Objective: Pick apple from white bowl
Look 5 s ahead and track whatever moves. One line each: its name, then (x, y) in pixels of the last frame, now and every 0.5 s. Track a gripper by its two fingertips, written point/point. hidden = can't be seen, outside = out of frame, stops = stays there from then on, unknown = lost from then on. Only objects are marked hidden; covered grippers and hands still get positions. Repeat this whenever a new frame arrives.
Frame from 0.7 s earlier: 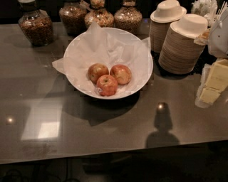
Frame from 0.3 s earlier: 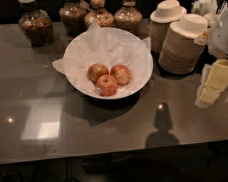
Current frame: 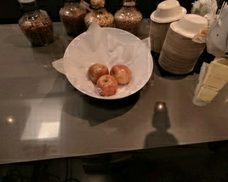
robot gripper: (199, 103)/(194, 40) (181, 95)/(176, 33) (172, 92)/(168, 31) (165, 88)/(161, 30) (151, 81)/(147, 26) (145, 81)/(141, 30) (139, 80)/(135, 33) (133, 81)/(130, 40) (128, 82)/(126, 45) (125, 83)/(123, 49) (123, 84)/(121, 52)

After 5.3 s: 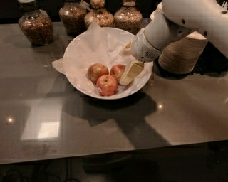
red apple: (121, 74) (121, 74) (121, 74) (121, 74) (121, 75) (120, 75) (120, 75) (120, 72) (120, 66) (121, 53) (120, 41)
robot gripper: (123, 84)/(121, 54) (122, 87)/(120, 58) (122, 88)/(120, 60) (122, 89)/(119, 61) (121, 88)/(119, 63) (121, 87)/(119, 65) (121, 87)/(119, 65) (122, 84)/(120, 61) (121, 78)/(120, 55) (122, 67)/(121, 42) (122, 57)/(119, 29)

